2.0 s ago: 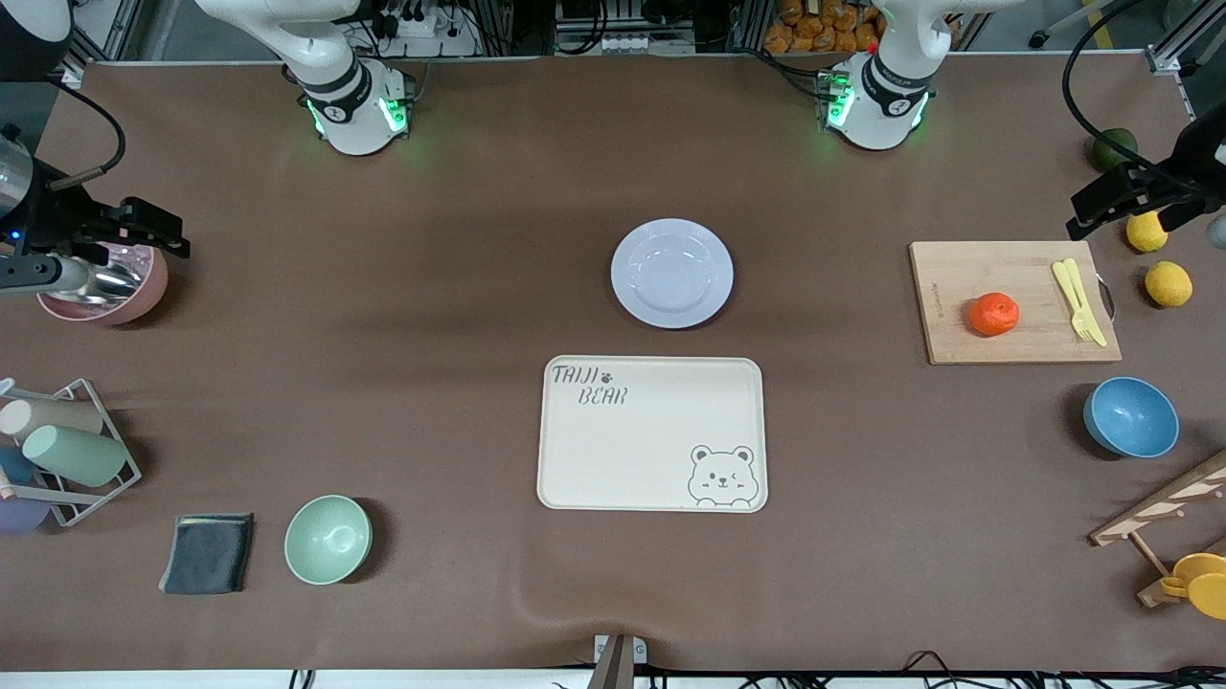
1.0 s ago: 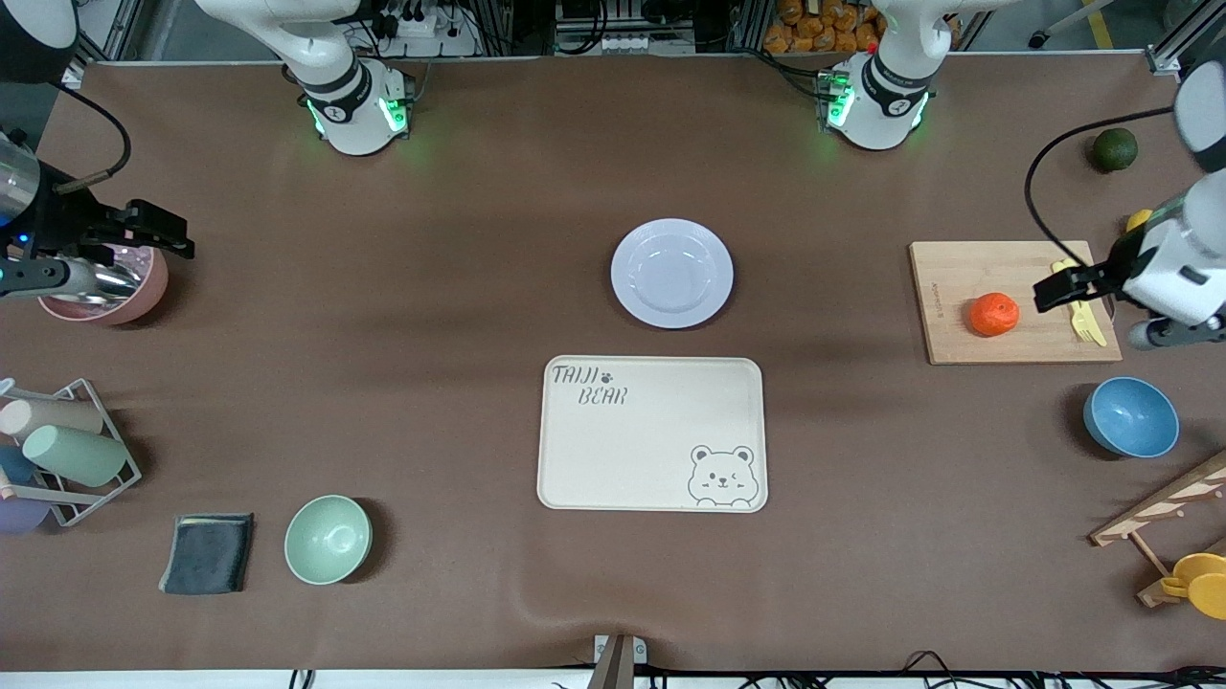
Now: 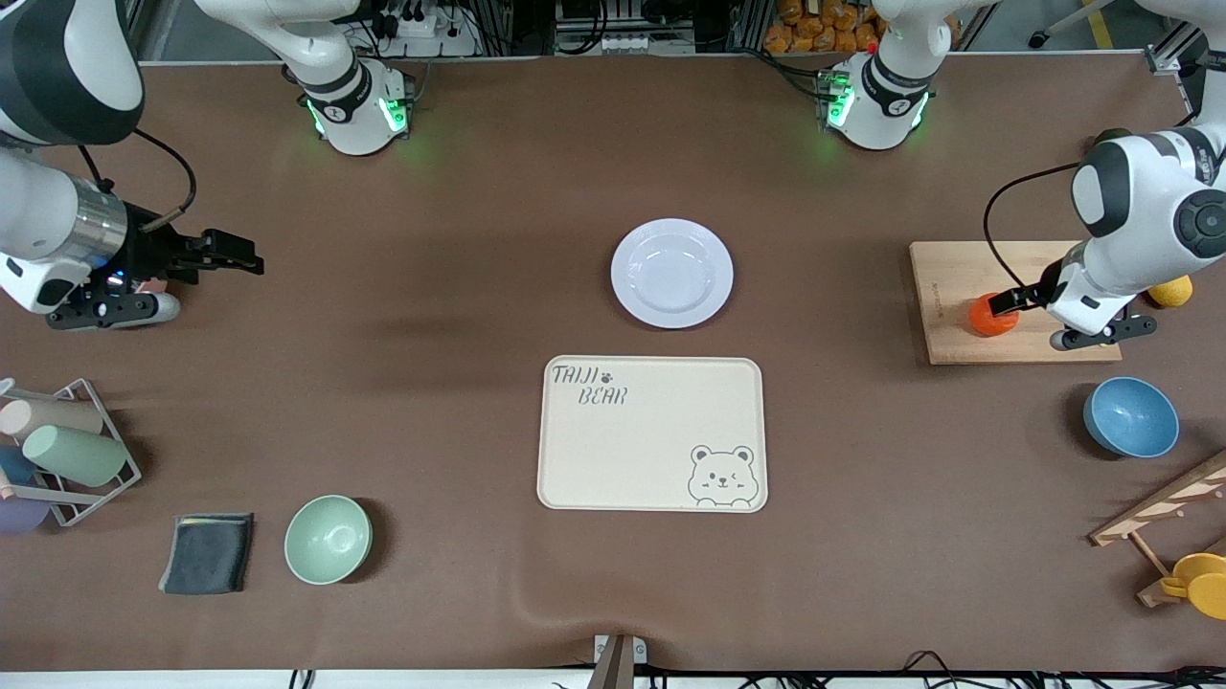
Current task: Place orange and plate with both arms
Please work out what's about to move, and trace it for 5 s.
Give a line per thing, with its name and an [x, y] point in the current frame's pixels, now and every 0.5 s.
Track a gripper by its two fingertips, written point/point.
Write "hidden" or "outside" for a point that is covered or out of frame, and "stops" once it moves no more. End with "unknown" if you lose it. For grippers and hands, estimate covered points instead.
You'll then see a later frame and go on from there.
orange: [992, 314] [992, 314] [992, 314] [989, 321] [984, 333] [952, 340] [872, 339] hidden hidden hidden hidden
robot's left gripper: [997, 311]/[1050, 299] [988, 312]/[1038, 302] [976, 316]/[1025, 306] [972, 318]/[1018, 308] [980, 329]/[1017, 321] [939, 350]/[980, 342] [828, 339]/[868, 323] [706, 294]/[745, 278] [689, 282]/[725, 267] [670, 279]/[704, 262] [658, 287]/[690, 269]
robot's right gripper: [199, 276]/[260, 267] [239, 282]/[292, 274] [285, 284]/[329, 278] [315, 286]/[352, 283] [347, 287]/[379, 285] [389, 283]/[414, 280] [419, 272]/[441, 267] [455, 269]/[473, 259] [491, 267]/[513, 258] [507, 265]/[528, 255] [530, 263]/[549, 251]

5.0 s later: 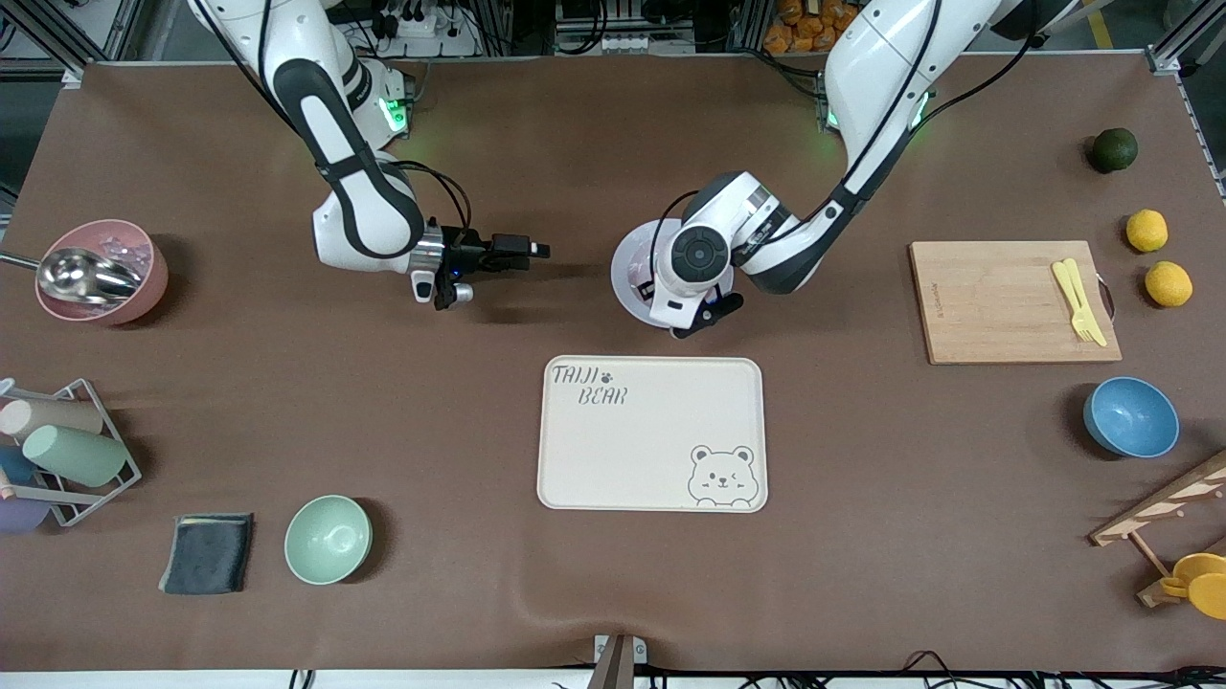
orange: hidden hidden hidden [667, 279] [667, 279] [667, 279] [667, 279] [668, 280] [672, 284] [676, 287] [679, 303]
robot's left gripper: [658, 287]/[689, 269] [647, 297]/[686, 270] [658, 320]/[700, 288] [763, 351]/[814, 320] [923, 354]/[982, 328] [990, 315]/[1060, 295] [998, 282]/[1075, 265] [998, 266]/[1077, 249] [1010, 263]/[1089, 244] [1012, 264]/[1090, 244] [1022, 264]/[1100, 244]
robot's right gripper: [530, 263]/[549, 251] [543, 262]/[563, 253] [557, 263]/[578, 255] [583, 262]/[601, 255] [599, 274]/[615, 269] [611, 277]/[625, 272] [616, 279]/[629, 275] [621, 275]/[633, 272] [627, 273]/[634, 271] [636, 273]/[637, 273] [648, 273]/[649, 272]

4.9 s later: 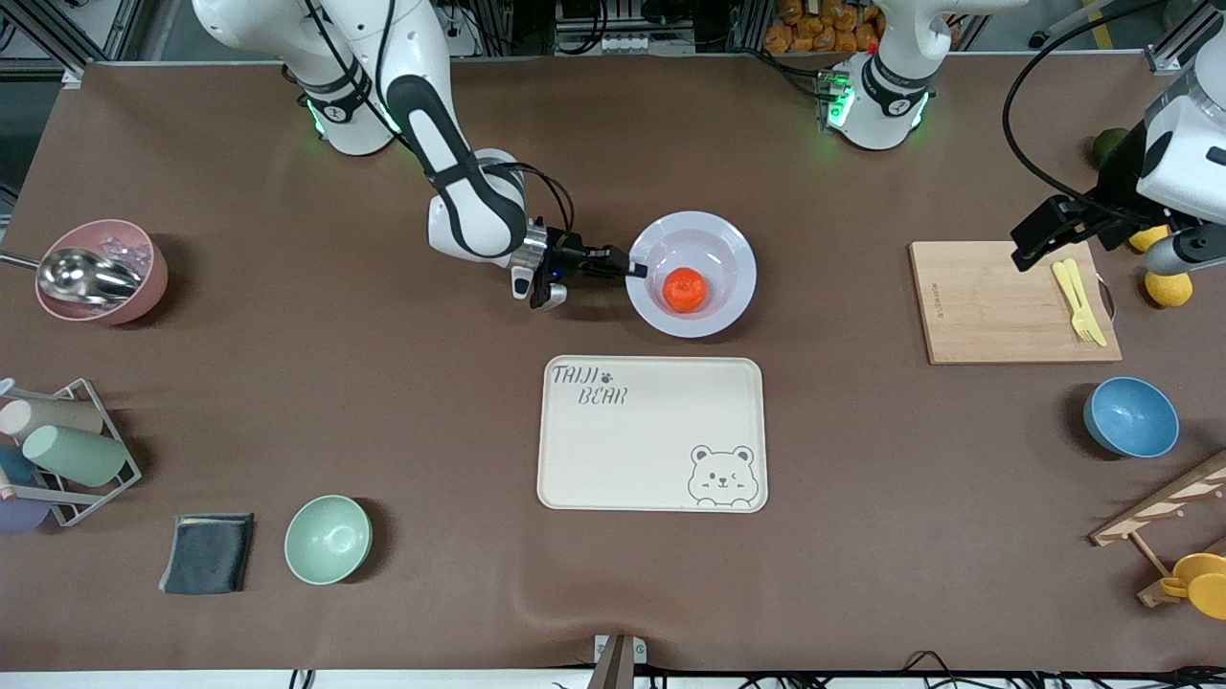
orange: [684, 291] [665, 335] [652, 392] [642, 419] stops
white plate: [690, 274] [676, 317] [663, 377] [654, 405] stops
robot's right gripper: [646, 272]/[647, 272] [630, 309]/[632, 308] [616, 365]/[617, 364] [607, 397]/[609, 397] [607, 397]/[608, 397] [600, 397]/[609, 399] [597, 392]/[610, 397] [594, 391]/[607, 397] [588, 387]/[605, 397] [558, 381]/[583, 393] [519, 361]/[554, 378]

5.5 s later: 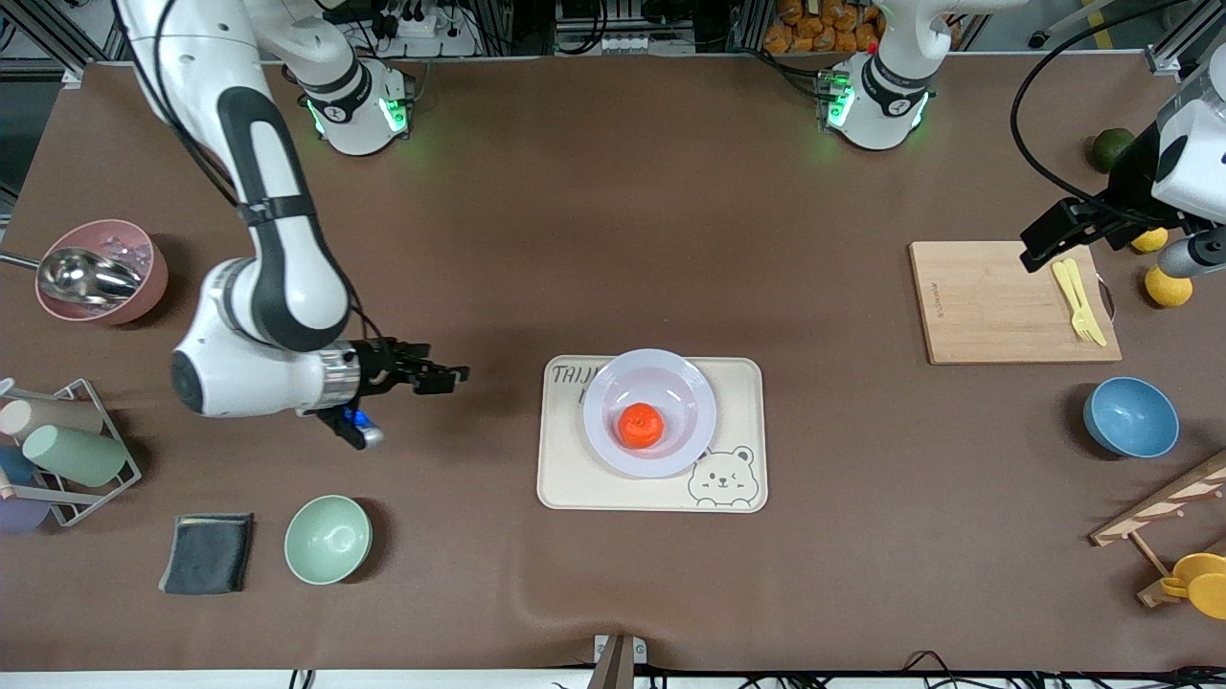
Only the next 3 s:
robot's right gripper: [429, 351]/[465, 372] [315, 333]/[358, 351] [219, 310]/[264, 319] [174, 290]/[230, 293] [116, 251]/[180, 253] [56, 250]/[136, 250] [51, 254]/[132, 255]

